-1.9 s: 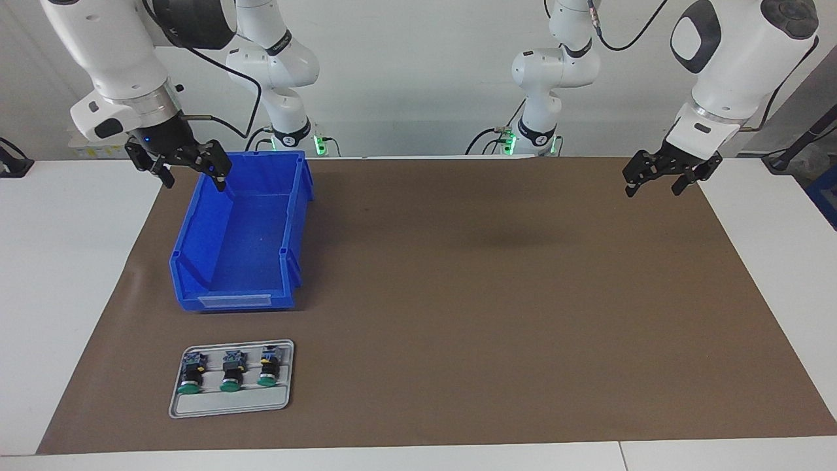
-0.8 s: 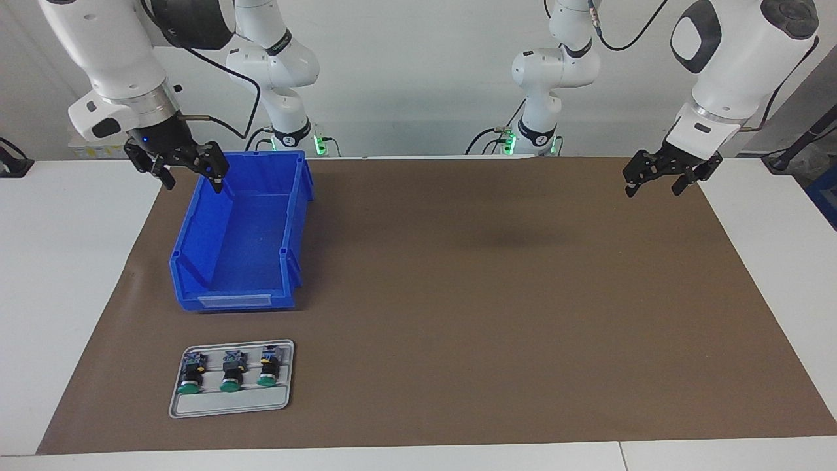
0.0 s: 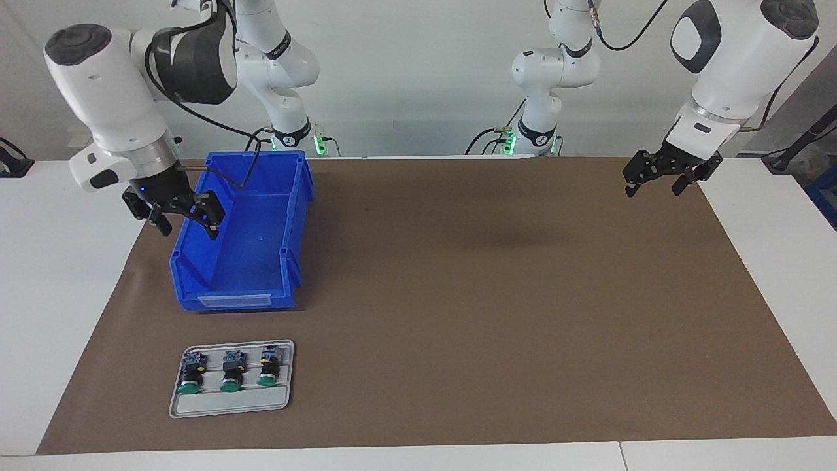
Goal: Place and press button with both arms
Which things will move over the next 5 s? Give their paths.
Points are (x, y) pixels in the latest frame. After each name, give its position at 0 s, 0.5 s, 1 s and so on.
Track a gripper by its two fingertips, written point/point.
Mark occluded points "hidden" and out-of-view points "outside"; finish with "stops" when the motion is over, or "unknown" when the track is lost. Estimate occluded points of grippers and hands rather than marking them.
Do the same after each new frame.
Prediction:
green push button: (233, 372) (233, 372) (233, 372) (233, 372) (233, 372) (236, 362) (240, 352) (268, 336) (369, 303) (417, 273) (453, 261)
robot's right gripper: (169, 258)/(212, 262) (177, 328)/(218, 332) (197, 366)/(236, 366) (204, 377)/(241, 375) (213, 379)/(248, 376) (221, 381)/(238, 380) (206, 376)/(222, 377) (260, 342)/(272, 349) (364, 303)/(372, 313) (418, 268)/(422, 279) (448, 259)/(449, 269)

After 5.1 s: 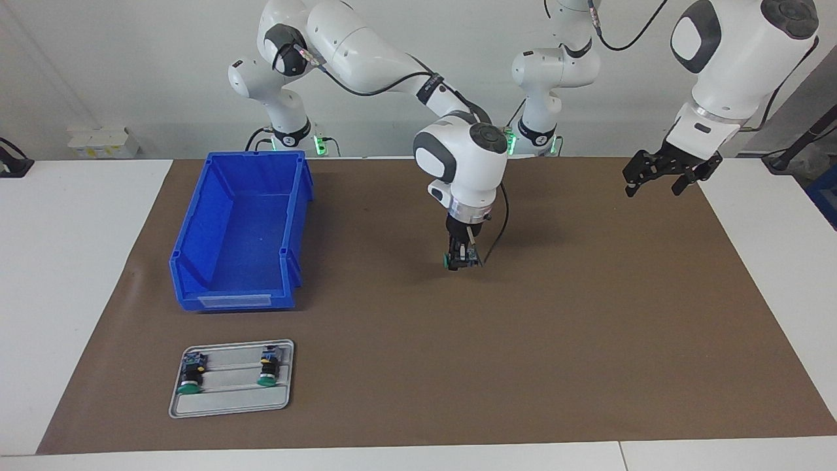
robot's left gripper: (632, 192)/(676, 190) (632, 192)/(676, 190) (632, 192)/(676, 190) (632, 192)/(676, 190) (627, 192)/(671, 191) (599, 193)/(645, 198) (538, 205)/(575, 227) (484, 216)/(502, 244) (462, 231)/(473, 257) (446, 242)/(454, 268) (445, 249)/(454, 274)
robot's right gripper: (451, 259)/(451, 269) (454, 263)/(454, 273) (453, 267)/(453, 276) (456, 252)/(455, 278) (434, 243)/(437, 272) (374, 235)/(379, 264) (303, 224)/(314, 254) (243, 215)/(268, 238) (201, 199)/(243, 208) (170, 179)/(218, 183) (180, 171)/(229, 174)

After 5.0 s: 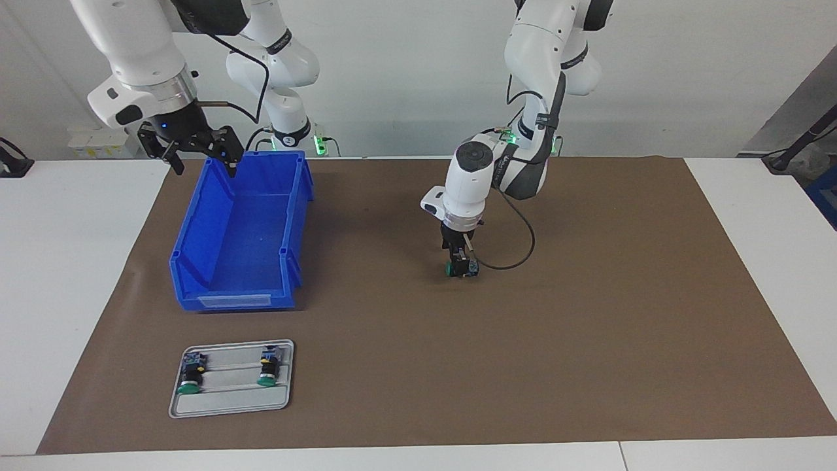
green push button: (462, 268) (462, 268) (462, 268) (463, 267) (465, 265) (504, 256) (533, 255) (549, 259) (543, 266) (533, 271) (521, 264)
robot's left gripper: (445, 249)/(454, 275) (444, 252)/(453, 277) (444, 255)/(453, 280) (446, 261)/(452, 277) (452, 264)/(457, 276) (489, 256)/(496, 269) (538, 242)/(546, 256) (547, 253)/(556, 267) (530, 264)/(539, 277) (523, 268)/(532, 281) (509, 256)/(518, 269)

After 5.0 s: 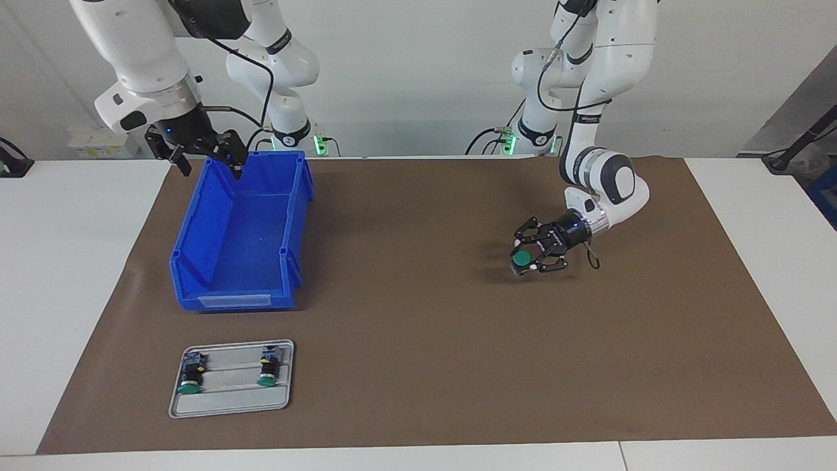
green push button: (521, 263) (492, 264) (480, 264) (475, 265) stops
robot's left gripper: (507, 255)/(516, 268) (477, 253)/(486, 267) (470, 265)/(479, 278) (465, 257)/(472, 271) (465, 259)/(472, 272) (465, 260)/(472, 272) (464, 257)/(474, 274) (463, 249)/(480, 277) (464, 248)/(483, 277) (493, 250)/(512, 279) (540, 261)/(560, 294)

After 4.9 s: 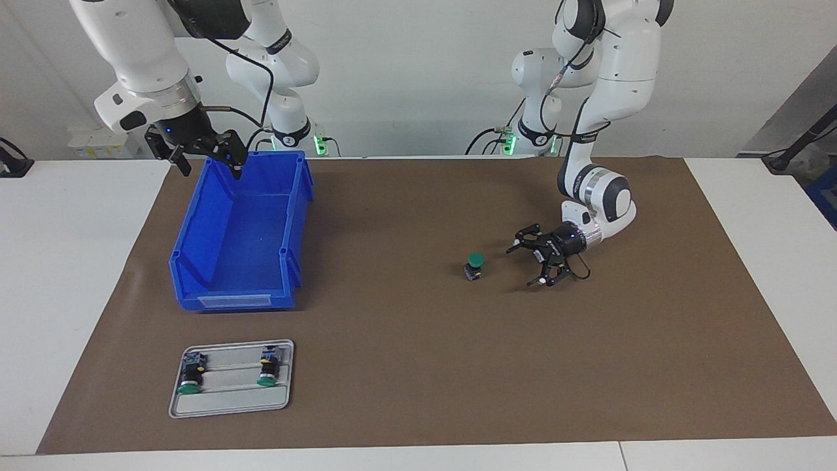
robot's left gripper: (526, 259)/(546, 290) (588, 257)/(603, 297) (600, 232)/(616, 270) (537, 229)/(560, 252) (487, 238)/(514, 248) (486, 251)/(486, 251) (474, 250)/(475, 250) (469, 251)/(469, 251) (470, 253)/(470, 253) stops

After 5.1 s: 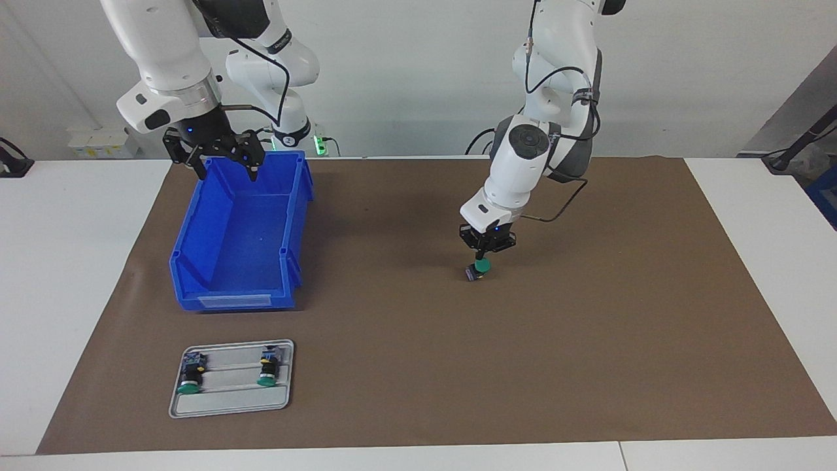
robot's left gripper: (478, 257)/(479, 257) (518, 253)/(518, 253) (600, 237)/(603, 237) (637, 218)/(672, 218) (632, 211)/(676, 211) (628, 202)/(673, 201) stops
robot's right gripper: (205, 176)/(252, 177) (207, 175)/(254, 177) (239, 182)/(285, 184) (326, 193)/(366, 198) (389, 210)/(422, 224) (426, 225)/(453, 245) (456, 242)/(478, 264) (468, 251)/(489, 272) (461, 254)/(480, 275) (465, 258)/(478, 273) (466, 260)/(477, 272)

